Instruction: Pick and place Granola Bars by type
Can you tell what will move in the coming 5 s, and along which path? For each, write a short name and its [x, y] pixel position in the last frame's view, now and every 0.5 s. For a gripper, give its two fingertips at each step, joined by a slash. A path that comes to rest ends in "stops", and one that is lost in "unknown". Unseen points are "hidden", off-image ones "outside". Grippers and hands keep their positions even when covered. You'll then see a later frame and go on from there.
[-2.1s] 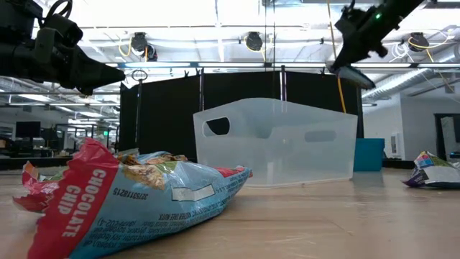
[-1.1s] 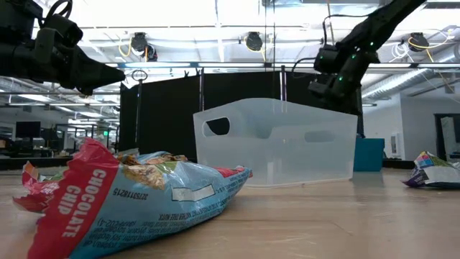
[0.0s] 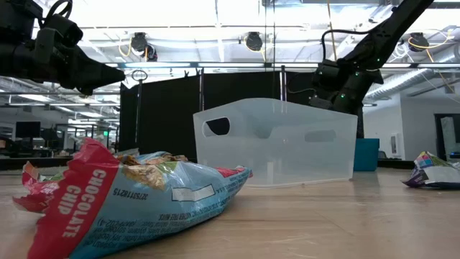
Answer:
robot's right gripper: [320, 150]/[321, 150] [322, 151]/[326, 152] [312, 122]/[317, 125] [313, 74]/[312, 83] outside/[370, 13] outside outside [440, 92]/[421, 102] outside outside outside

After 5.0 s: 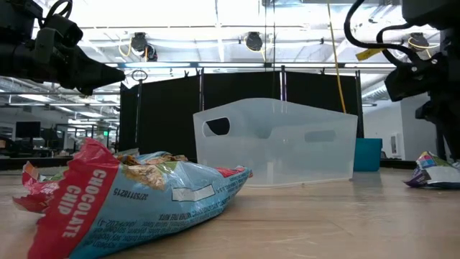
blue and purple granola bar: [438, 172] [438, 172] [439, 171] [440, 170] [439, 166] [434, 149] [412, 100] [404, 81] [331, 45] [308, 66] hidden
robot's right gripper: outside outside outside outside outside outside [442, 105]/[441, 105] [434, 91]/[434, 91] [350, 61]/[350, 61] [329, 75]/[329, 75] [345, 97]/[345, 97]

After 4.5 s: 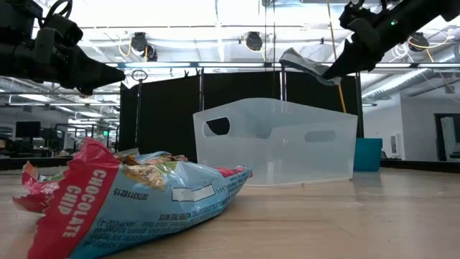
robot's right gripper: [329, 75]/[329, 75] [345, 97]/[345, 97] [350, 135]/[350, 135] [353, 140]/[353, 140] [351, 141]/[351, 141] [347, 140]/[349, 139] [338, 136]/[344, 134] [303, 116]/[306, 119] [294, 59]/[289, 68] [348, 27]/[338, 38] [381, 14]/[367, 25]

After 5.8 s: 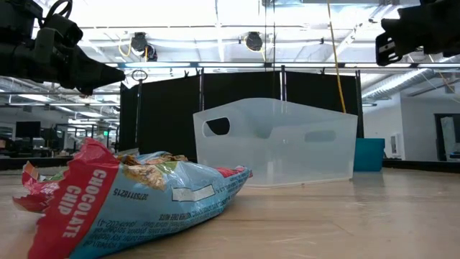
robot's left gripper: [125, 77]/[123, 74] [125, 77]/[123, 74] [125, 77]/[123, 75] [126, 71]/[124, 69] [126, 62]/[124, 58] [126, 62]/[124, 58] [125, 63]/[122, 59] [119, 98]/[121, 97] [104, 140]/[111, 145] [101, 151]/[110, 157] [98, 160]/[107, 165]
robot's right gripper: [404, 6]/[390, 15] [409, 13]/[396, 20] [409, 25]/[395, 31] [414, 35]/[399, 41] [415, 47]/[400, 54] [425, 47]/[408, 54] [430, 46]/[413, 55] stops

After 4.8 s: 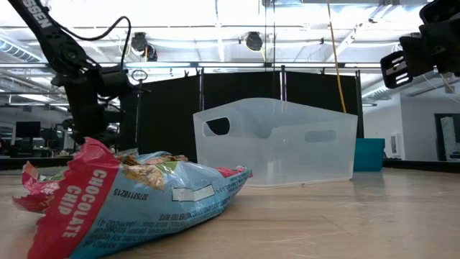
green and yellow granola bar: [117, 160] [123, 156] [136, 145] [165, 101] [185, 52] [205, 37] [246, 61] [279, 91] [290, 110] [292, 131] [295, 151]
robot's left gripper: [97, 159]/[105, 165] [105, 163]/[109, 165] [125, 152]/[125, 152] [165, 101]/[165, 101] [182, 53]/[181, 53] [196, 36]/[196, 36] [247, 55]/[247, 55] [268, 103]/[268, 103] [273, 108]/[273, 108] [273, 108]/[273, 107] [276, 106]/[276, 104]

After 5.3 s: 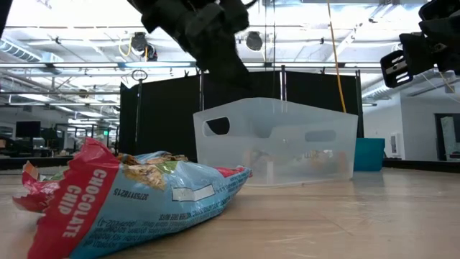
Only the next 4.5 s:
orange and blue granola bar: [146, 161] [146, 161] [146, 161] [146, 161] [146, 161] [146, 161] [145, 161] [144, 157] [151, 139] [172, 110]
robot's left gripper: [255, 86]/[255, 85] [205, 90]/[206, 89] [174, 121]/[177, 119] [162, 142]/[169, 141] [158, 148]/[165, 149] [155, 158]/[162, 159] [153, 162]/[160, 163] [154, 163]/[155, 163] [169, 139]/[170, 139] [193, 98]/[193, 98]

